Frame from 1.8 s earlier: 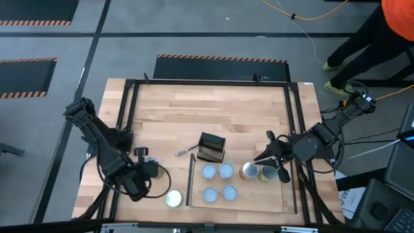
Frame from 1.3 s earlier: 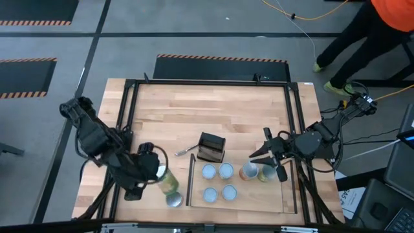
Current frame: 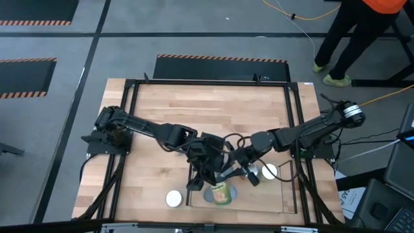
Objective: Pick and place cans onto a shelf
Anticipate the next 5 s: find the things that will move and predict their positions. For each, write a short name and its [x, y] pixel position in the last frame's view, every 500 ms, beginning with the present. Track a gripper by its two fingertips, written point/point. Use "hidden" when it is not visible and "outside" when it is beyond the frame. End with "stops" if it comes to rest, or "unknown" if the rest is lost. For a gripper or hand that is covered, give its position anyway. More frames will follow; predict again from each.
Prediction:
green-labelled can: [220, 190] [217, 192] [217, 193] [217, 193] [222, 194] [234, 196] [246, 194] [249, 192] [248, 190] stops
robot's left gripper: [215, 186]/[215, 186] [215, 186]/[215, 186] [214, 188]/[214, 188] [214, 188]/[214, 188] [214, 190]/[214, 190] [228, 193]/[228, 193] [236, 190]/[236, 190] [241, 193]/[241, 193] [241, 190]/[241, 190] stops
robot's right gripper: [223, 178]/[220, 173] [226, 185]/[222, 180] [228, 187]/[224, 182] [230, 188]/[226, 183] [238, 191]/[234, 188] [264, 181]/[261, 179] [271, 168]/[270, 165] [267, 166]/[266, 164] [268, 187]/[266, 185] [263, 196]/[261, 194] [255, 190]/[251, 182]

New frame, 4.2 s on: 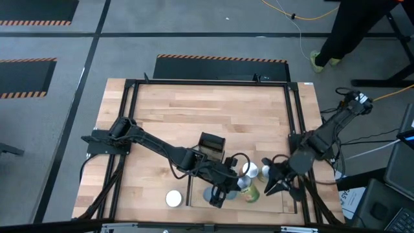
robot's right gripper: [267, 195]/[265, 193] [260, 194]/[258, 191] [249, 184]/[245, 176] [249, 192]/[244, 186] [247, 192]/[243, 187] [247, 192]/[243, 188] [246, 191]/[242, 186] [245, 191]/[241, 187] [243, 189]/[243, 189] [244, 190]/[244, 190] [251, 199]/[251, 199]

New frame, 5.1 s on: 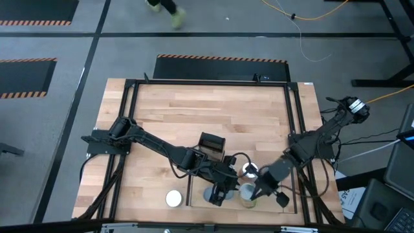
robot's left gripper: [240, 186]/[239, 189] [240, 186]/[239, 189] [240, 186]/[239, 189] [240, 186]/[239, 189] [240, 187]/[239, 190] [210, 205]/[209, 209] [177, 218]/[176, 222] [172, 207]/[171, 211] [169, 203]/[168, 207] [170, 201]/[169, 204] [174, 206]/[174, 206]

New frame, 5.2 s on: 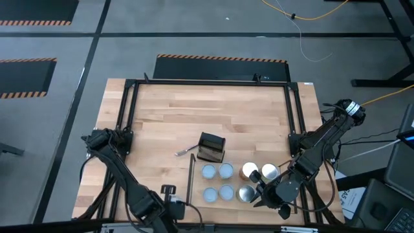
blue-labelled fruit can: [175, 200] hidden [213, 216] [217, 210] [222, 203] [225, 200] [224, 201] [223, 202] [222, 202] [221, 201] [228, 204]
robot's left gripper: [174, 213]/[174, 213] outside [202, 224]/[202, 224] [215, 205]/[215, 205] [218, 200]/[218, 200] [220, 197]/[220, 197] [219, 199]/[219, 199] [220, 198]/[220, 198] [220, 197]/[220, 197] [221, 196]/[220, 197] [221, 197]/[219, 202]
robot's right gripper: [254, 206]/[251, 203] [254, 206]/[251, 203] [246, 207]/[243, 202] [238, 203]/[232, 193] [233, 200]/[226, 192] [228, 199]/[222, 192] [228, 199]/[224, 195] [229, 198]/[226, 195] [228, 198]/[227, 196] [228, 197]/[228, 197] [236, 203]/[236, 202]

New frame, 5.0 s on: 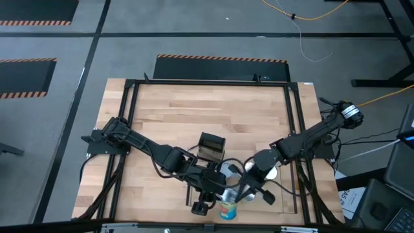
blue-labelled fruit can: [228, 204] [259, 221] [262, 210] [266, 199] [265, 194] [264, 194] [263, 193] [264, 194] [264, 198] stops
robot's left gripper: [221, 197]/[219, 202] [219, 198]/[218, 203] [221, 196]/[219, 200] [221, 195]/[220, 200] [221, 195]/[220, 200] [221, 195]/[220, 200] [221, 195]/[220, 200] [221, 195]/[220, 200] [221, 195]/[220, 200] [222, 195]/[221, 199] [243, 182]/[242, 187]
robot's right gripper: [236, 203]/[236, 202] [267, 220]/[267, 220] [277, 217]/[277, 217] [274, 207]/[274, 207] [273, 202]/[273, 202] [274, 202]/[272, 201] [273, 202]/[273, 202] [275, 204]/[271, 201] [276, 203]/[272, 200] [275, 208]/[272, 205] [256, 206]/[253, 202]

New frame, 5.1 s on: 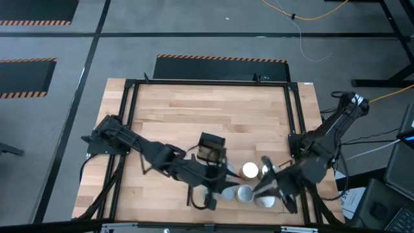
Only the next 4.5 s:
robot's left gripper: [241, 179]/[240, 184] [211, 183]/[209, 188] [183, 185]/[181, 191] [186, 183]/[184, 188] [193, 175]/[192, 180] [178, 153]/[177, 158] [167, 129]/[167, 133] [166, 117]/[166, 121] [159, 124]/[159, 128] [162, 127]/[162, 131]
robot's right gripper: [255, 199]/[253, 194] [277, 170]/[275, 164] [290, 154]/[287, 149] [277, 164]/[275, 160] [265, 159]/[263, 155] [262, 145]/[261, 141] [269, 140]/[268, 136] [272, 143]/[270, 139] [278, 141]/[277, 137] [279, 142]/[277, 138]

